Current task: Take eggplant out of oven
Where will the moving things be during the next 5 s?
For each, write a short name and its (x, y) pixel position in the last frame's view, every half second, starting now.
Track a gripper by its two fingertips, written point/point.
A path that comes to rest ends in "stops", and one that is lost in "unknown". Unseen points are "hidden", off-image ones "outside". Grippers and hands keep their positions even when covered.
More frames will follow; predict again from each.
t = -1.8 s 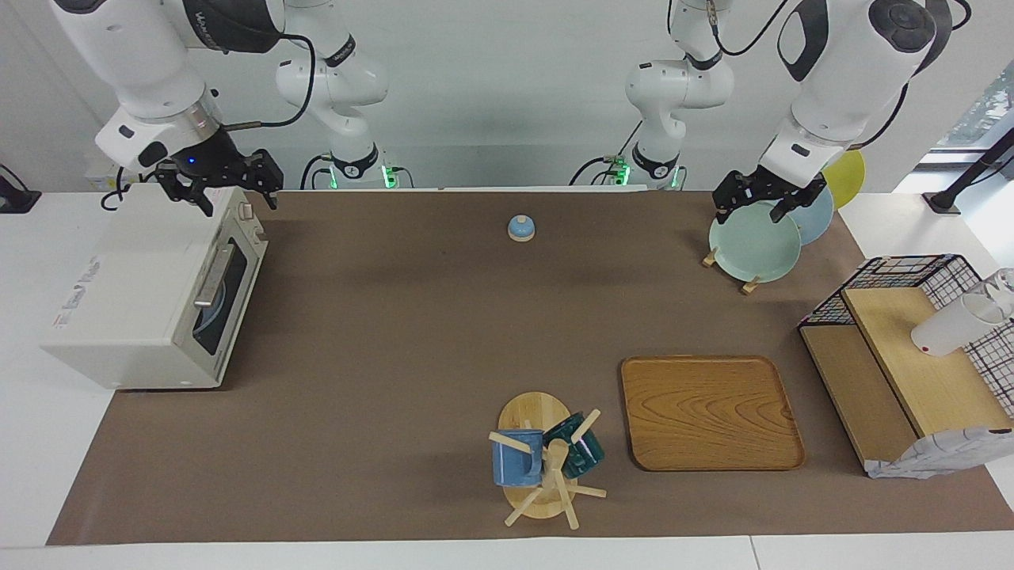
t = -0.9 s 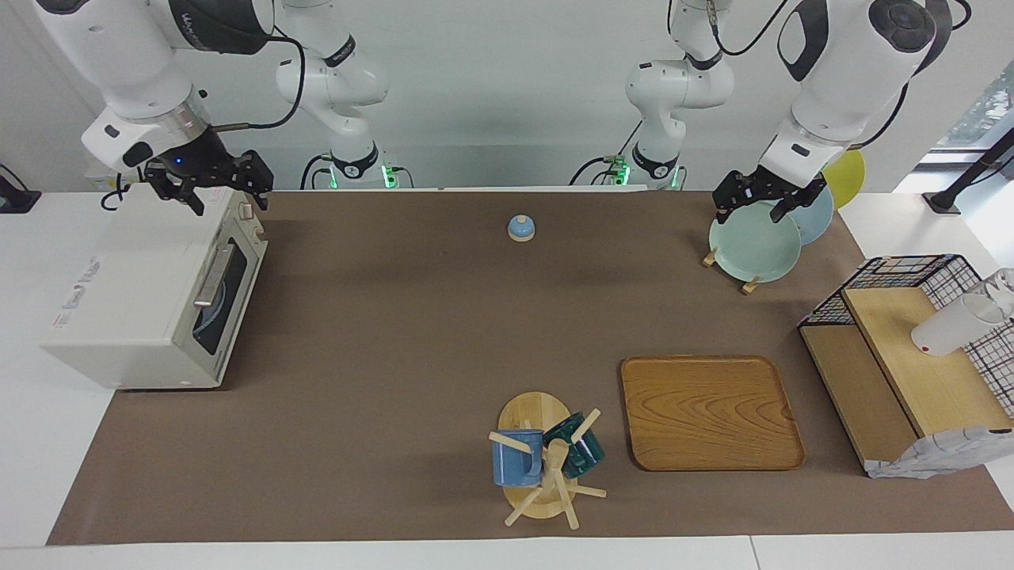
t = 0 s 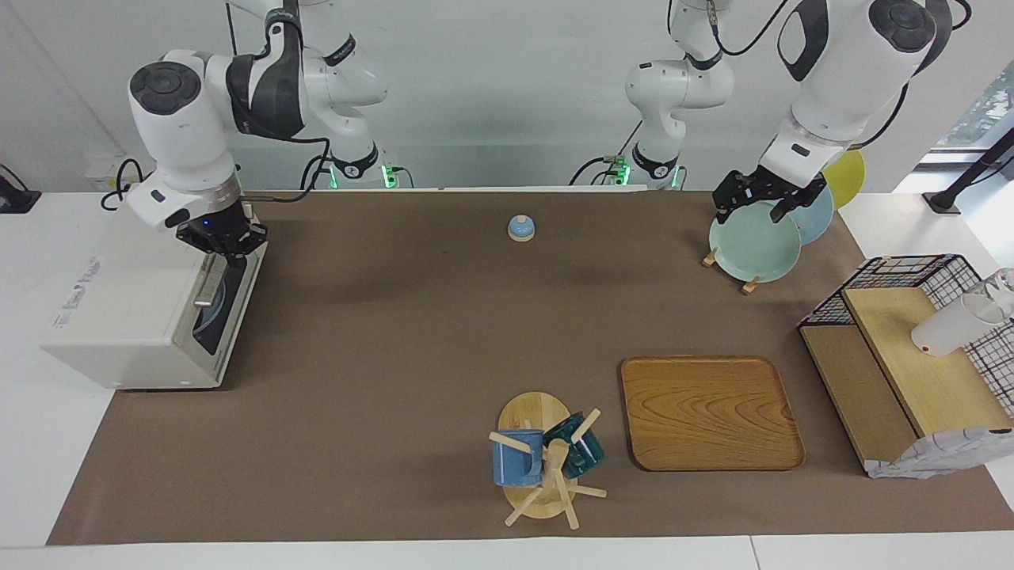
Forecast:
oven door: (223, 299) (223, 299) (227, 299) (242, 302) (263, 309) (273, 317) stops
light blue plate: (189, 301) (189, 301) (189, 301) (197, 302) (210, 303) (218, 305) (220, 306) (221, 307) (223, 307) (231, 308) (349, 290)
dark eggplant: hidden hidden hidden hidden (220, 295) (232, 298) (237, 299) (238, 299) (238, 299) (244, 300) (340, 277)
robot's right gripper: (233, 263)/(234, 263) (225, 267)/(225, 267) (225, 268)/(226, 268) (281, 286)/(281, 286) (302, 308)/(303, 308) (320, 326)/(321, 326) (325, 326)/(334, 325) (280, 306)/(311, 305) (253, 301)/(282, 300) (273, 300)/(275, 300) (386, 280)/(387, 280)

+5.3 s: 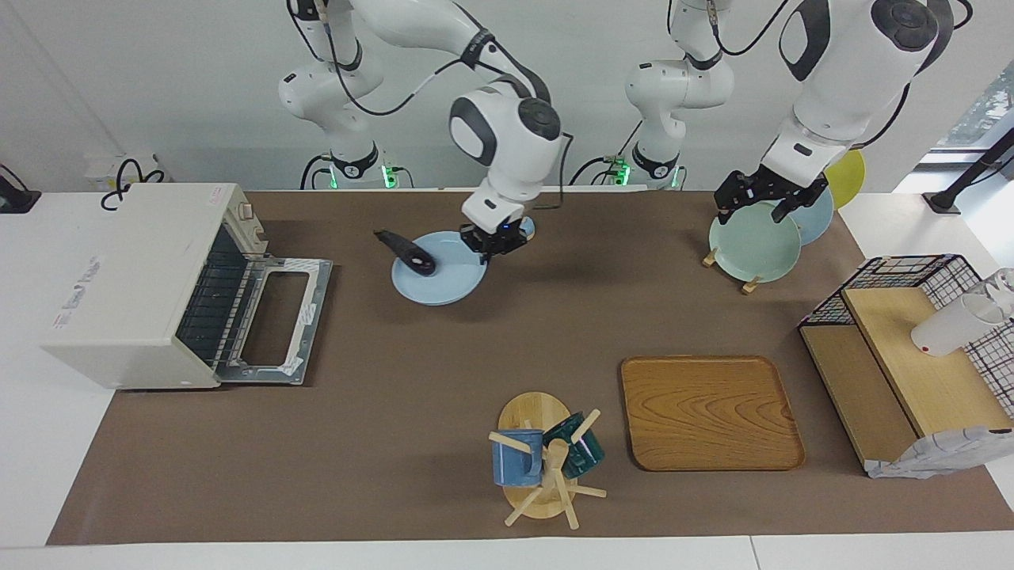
light blue plate: (439, 268) (488, 299) (514, 303) (523, 306) stops
dark eggplant: (409, 253) (467, 272) (494, 274) (507, 275) stops
robot's left gripper: (725, 221)/(775, 218) (743, 224)/(792, 220) (745, 226)/(794, 222) (745, 226)/(794, 222) (741, 230)/(785, 218) (723, 235)/(762, 217) (657, 252)/(686, 226) (563, 276)/(584, 246) (524, 294)/(538, 264) (514, 297)/(526, 269) (517, 293)/(523, 279)
robot's right gripper: (480, 264)/(482, 264) (528, 297)/(529, 297) (552, 302)/(553, 302) (558, 310)/(580, 311) (546, 301)/(564, 300) (410, 291)/(410, 291) (332, 304)/(332, 304) (317, 310)/(318, 310) (321, 312)/(322, 312) (336, 313)/(337, 313) (328, 317)/(329, 317)

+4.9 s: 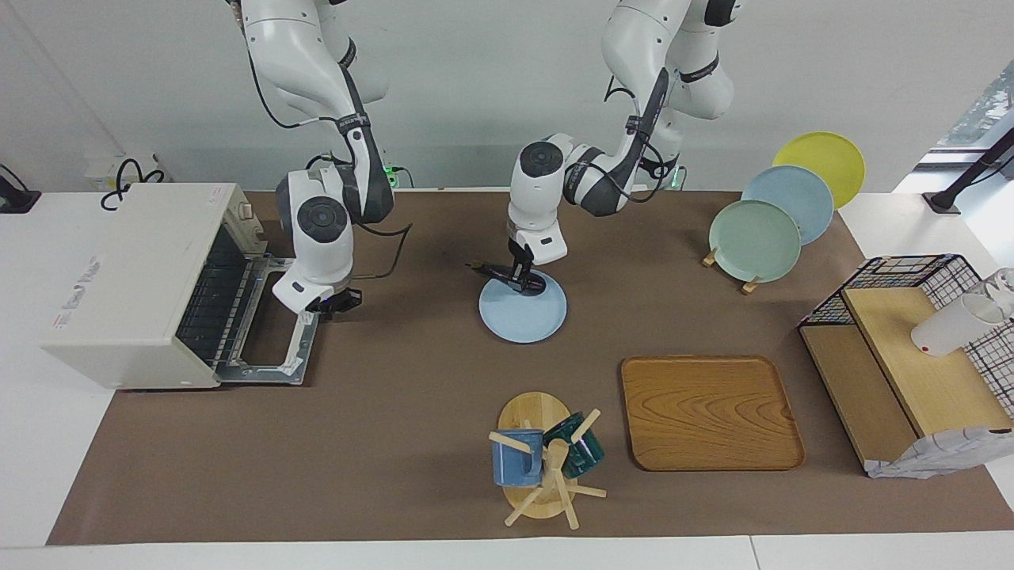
oven door: (276, 320) (273, 318) (259, 308) (227, 299) stops
dark eggplant: (512, 279) (530, 284) (599, 306) (684, 351) (700, 393) (698, 399) (680, 400) (654, 391) stops
robot's left gripper: (517, 293)/(523, 278) (527, 296)/(534, 281) (597, 322)/(611, 310) (683, 368)/(700, 361) (694, 407)/(713, 405) (695, 409)/(715, 409) (692, 406)/(735, 405) (731, 347)/(780, 345) (754, 250)/(806, 246) (732, 219)/(780, 214) (738, 207)/(787, 202)
robot's right gripper: (328, 317)/(328, 317) (323, 318)/(324, 318) (298, 301)/(299, 301) (221, 277)/(223, 276) (201, 259)/(248, 252) (192, 240)/(250, 232) (199, 227)/(257, 219) (196, 222)/(254, 216) (201, 221)/(259, 214) (210, 220)/(268, 212) (216, 220)/(274, 210)

